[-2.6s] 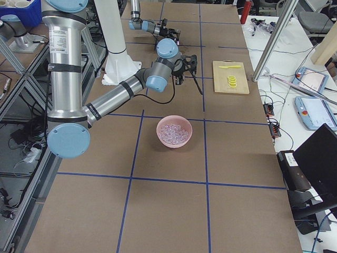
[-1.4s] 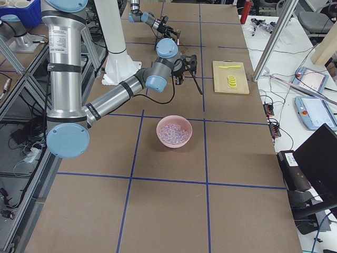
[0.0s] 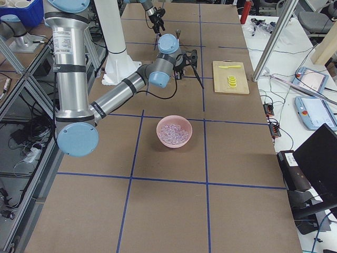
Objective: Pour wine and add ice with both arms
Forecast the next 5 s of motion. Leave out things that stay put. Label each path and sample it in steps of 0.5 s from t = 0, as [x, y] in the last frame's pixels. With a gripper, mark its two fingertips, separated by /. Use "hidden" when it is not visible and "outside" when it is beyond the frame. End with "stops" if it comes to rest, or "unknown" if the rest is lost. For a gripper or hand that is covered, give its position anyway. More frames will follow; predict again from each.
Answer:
clear ice cube: [179, 80] [178, 68] [178, 56] [178, 53] [177, 53] [176, 52] [176, 53] [176, 53] [176, 53] [176, 58] [176, 62]
robot's left gripper: [163, 31]/[160, 37] [161, 30]/[157, 36] [162, 25]/[158, 31] [166, 18]/[161, 23] [170, 12]/[165, 18] [172, 8]/[167, 14] [173, 5]/[168, 11] [175, 2]/[170, 8] outside/[176, 5] outside/[184, 2] outside
robot's right gripper: [182, 69]/[182, 73] [182, 57]/[182, 61] [180, 50]/[180, 53] [179, 48]/[179, 51] [178, 48]/[178, 51] [178, 49]/[178, 52] [178, 47]/[178, 53] [178, 42]/[178, 54] [179, 41]/[179, 53] [188, 44]/[187, 56] [198, 55]/[198, 67]

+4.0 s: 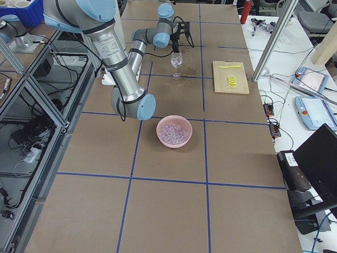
clear ice cube: [176, 53] [176, 58] [176, 62] stops
robot's left gripper: outside/[176, 5] outside/[184, 2] outside outside outside outside outside stops
robot's right gripper: [179, 41]/[178, 52] [188, 44]/[187, 56] [198, 54]/[198, 66] [201, 79]/[204, 91] [202, 104]/[207, 118] [195, 129]/[199, 145] [193, 147]/[195, 164] [195, 159]/[198, 178] [196, 154]/[196, 174] [196, 158]/[193, 177] [197, 161]/[195, 180]

